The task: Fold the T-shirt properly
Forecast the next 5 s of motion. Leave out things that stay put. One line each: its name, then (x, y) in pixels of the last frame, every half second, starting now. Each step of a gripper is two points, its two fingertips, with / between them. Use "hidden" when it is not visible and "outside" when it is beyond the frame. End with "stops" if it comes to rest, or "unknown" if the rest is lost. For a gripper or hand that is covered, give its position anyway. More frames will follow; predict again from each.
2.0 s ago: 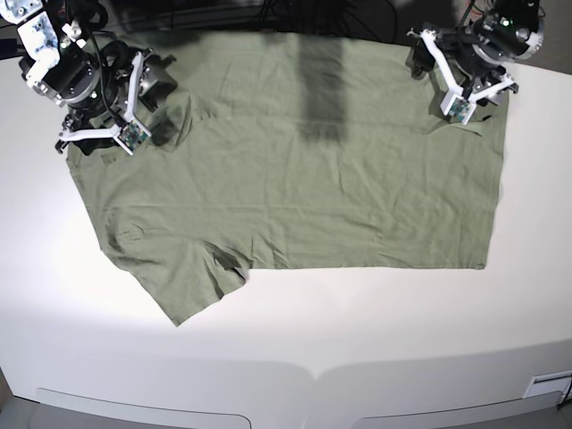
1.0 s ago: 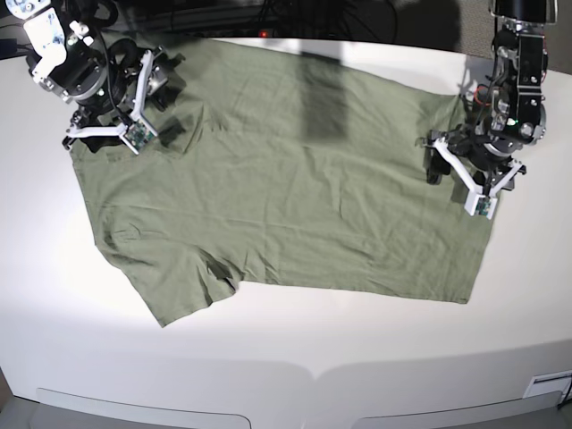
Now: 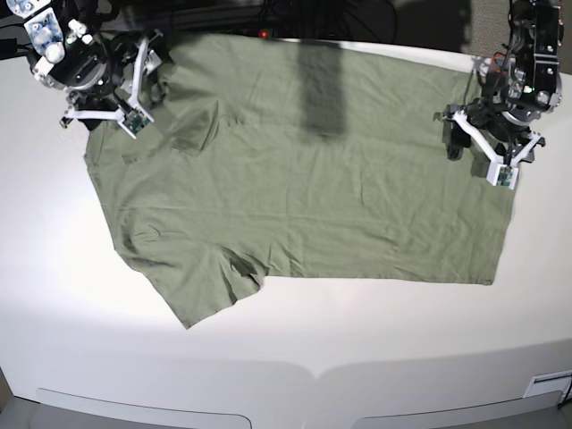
olive green T-shirt: (290, 166) (294, 172) (298, 170) (300, 170) (299, 169) (297, 166) (297, 160) stops
robot's left gripper: (475, 144)/(442, 131) (475, 142)/(442, 130) (475, 142)/(442, 129) (478, 128)/(444, 114) (479, 133)/(445, 119) (479, 135)/(445, 121) (483, 139)/(448, 124) (489, 151)/(453, 136) (523, 181)/(485, 171) (526, 203)/(486, 193) (522, 227)/(481, 217)
robot's right gripper: (151, 87)/(124, 115) (138, 87)/(111, 109) (134, 108)/(106, 129) (132, 105)/(104, 127) (134, 88)/(106, 110) (132, 84)/(105, 106) (108, 122)/(76, 143) (111, 129)/(79, 150) (116, 131)/(84, 151) (146, 158)/(110, 171) (183, 226)/(144, 232)

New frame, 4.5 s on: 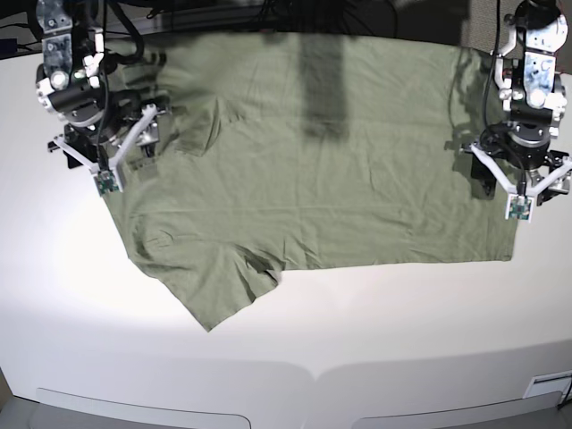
robot's left gripper: (526, 203)/(486, 193) (522, 227)/(481, 217) (529, 272)/(485, 264) (512, 304)/(468, 290) (514, 299)/(473, 287) (514, 287)/(474, 276) (514, 288)/(474, 276) (508, 306)/(472, 294) (546, 268)/(517, 263) (509, 256)/(483, 248) (500, 244)/(475, 241)
robot's right gripper: (146, 158)/(110, 171) (183, 226)/(144, 232) (197, 283)/(156, 288) (228, 299)/(187, 311) (252, 317)/(209, 333) (251, 301)/(209, 317) (249, 304)/(207, 320) (244, 331)/(201, 348) (240, 310)/(200, 327) (236, 294)/(197, 312) (235, 293)/(196, 310)

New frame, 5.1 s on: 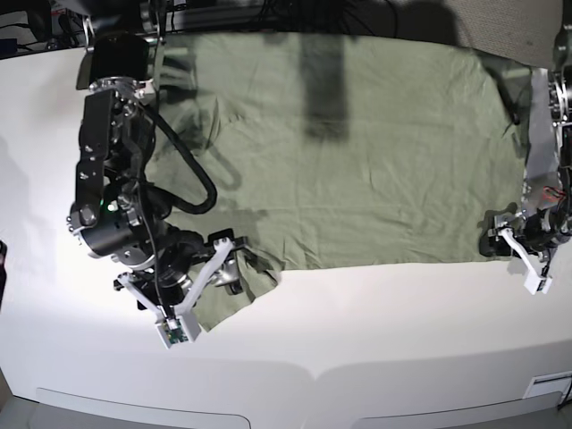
olive green T-shirt: (299, 158) (299, 158) (299, 158) (299, 159) (299, 160) (299, 161) (299, 161) (299, 163) (291, 180) (282, 190) (276, 185)
robot's left gripper: (503, 251)/(477, 247) (494, 249)/(469, 248) (490, 249)/(466, 248) (482, 244)/(481, 244) (484, 253)/(483, 253) (483, 256)/(482, 256) (483, 256)/(482, 256) (483, 258)/(483, 259) (471, 266)/(470, 266) (473, 283)/(472, 283) (475, 267)/(475, 267)
robot's right gripper: (235, 293)/(196, 310) (234, 288)/(195, 306) (234, 287)/(195, 305) (232, 284)/(194, 301) (193, 300)/(155, 312) (130, 287)/(100, 287) (153, 256)/(127, 254) (142, 254)/(141, 253) (131, 289)/(130, 289) (96, 295)/(95, 295) (80, 275)/(80, 275)

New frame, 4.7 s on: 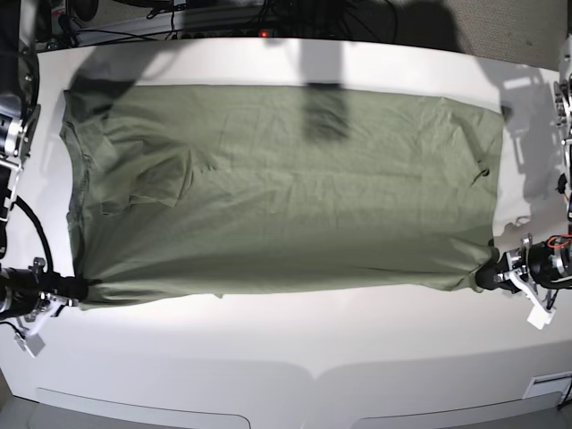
olive green T-shirt: (278, 192) (275, 180) (271, 168) (268, 156) (266, 153) (263, 146) (258, 139) (259, 136) (261, 134) (262, 131) (264, 126)
robot's left gripper: (477, 281)/(476, 281) (470, 256)/(469, 256) (487, 235)/(487, 235) (478, 208)/(477, 207) (466, 171)/(465, 171) (467, 163)/(467, 163) (468, 150)/(467, 150) (484, 151)/(483, 150) (483, 150)/(482, 150) (483, 148)/(482, 148) (485, 139)/(485, 139)
robot's right gripper: (83, 301)/(83, 301) (87, 260)/(86, 260) (98, 230)/(97, 230) (77, 205)/(76, 206) (85, 190)/(84, 190) (66, 189)/(65, 189) (57, 158)/(56, 158) (67, 155)/(66, 155) (77, 144)/(76, 144) (67, 118)/(67, 118) (68, 114)/(68, 115)

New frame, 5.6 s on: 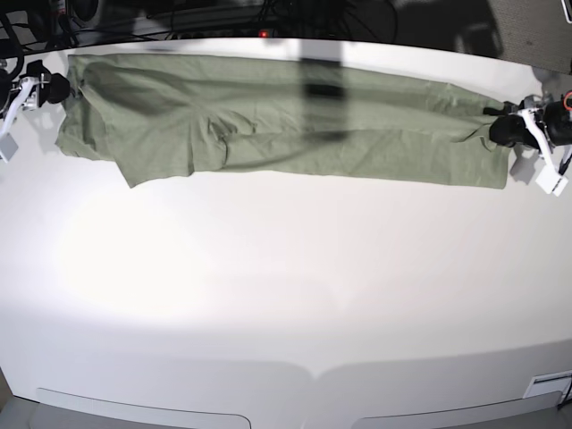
olive green T-shirt: (271, 122) (274, 122) (274, 122) (274, 122) (274, 122) (276, 157) (275, 196) (274, 213) stops
robot's left gripper: (491, 136)/(490, 136) (494, 140)/(494, 140) (513, 159)/(495, 149) (480, 213)/(462, 209) (457, 143)/(441, 139) (445, 149)/(429, 146) (449, 209)/(435, 210) (452, 216)/(438, 218) (497, 226)/(483, 228) (504, 240)/(484, 244) (508, 245)/(482, 250)
robot's right gripper: (65, 102)/(46, 113) (52, 134)/(31, 145) (62, 157)/(42, 166) (92, 205)/(73, 210) (149, 145)/(129, 153) (177, 151)/(156, 160) (162, 215)/(141, 217) (155, 234)/(134, 234) (163, 236)/(142, 238) (162, 266)/(142, 269) (138, 284)/(115, 285)

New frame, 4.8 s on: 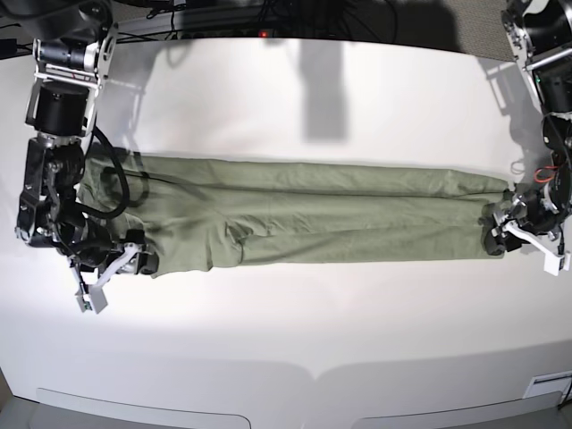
olive green T-shirt: (277, 213) (277, 213) (278, 213) (279, 213) (278, 210) (276, 207) (276, 204) (280, 199) (285, 208) stops
robot's right gripper: (159, 272)/(138, 275) (148, 282)/(127, 277) (157, 278)/(143, 275) (157, 272)/(156, 272) (161, 278)/(161, 278) (143, 212)/(142, 212) (111, 156)/(111, 156) (148, 192)/(148, 193) (109, 269)/(109, 269) (109, 262)/(109, 262) (95, 251)/(83, 252)

